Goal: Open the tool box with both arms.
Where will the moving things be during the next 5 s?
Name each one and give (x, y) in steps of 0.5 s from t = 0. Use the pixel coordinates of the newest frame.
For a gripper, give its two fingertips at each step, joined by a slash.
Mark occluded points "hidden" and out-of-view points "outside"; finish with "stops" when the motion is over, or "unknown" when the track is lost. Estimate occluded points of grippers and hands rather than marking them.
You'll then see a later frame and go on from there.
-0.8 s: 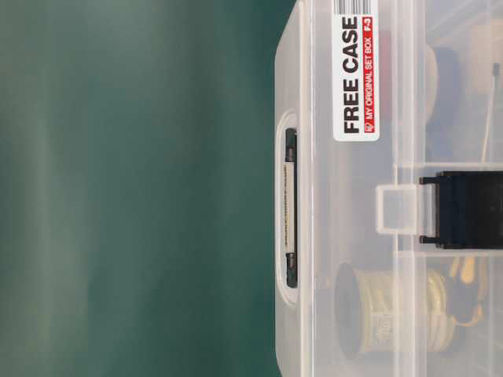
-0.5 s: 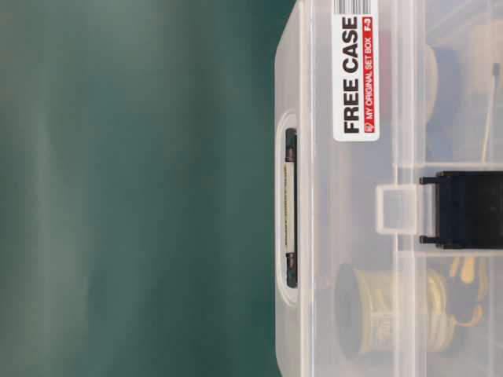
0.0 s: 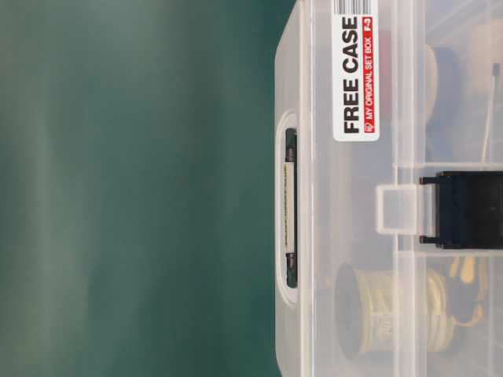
clear plastic toolbox lid: (342, 200) (342, 200) (342, 202) (342, 203) (310, 201) (268, 200) (253, 200) (246, 200) (249, 199) (263, 199) (274, 200)
left gripper: outside outside outside outside outside outside outside (212, 375)/(222, 375) (218, 361)/(228, 360) (232, 347)/(241, 348) (239, 356)/(247, 358)
right gripper: outside outside outside outside outside outside outside (198, 24)/(208, 24) (212, 37)/(221, 36) (234, 44)/(242, 42) (240, 26)/(246, 22)

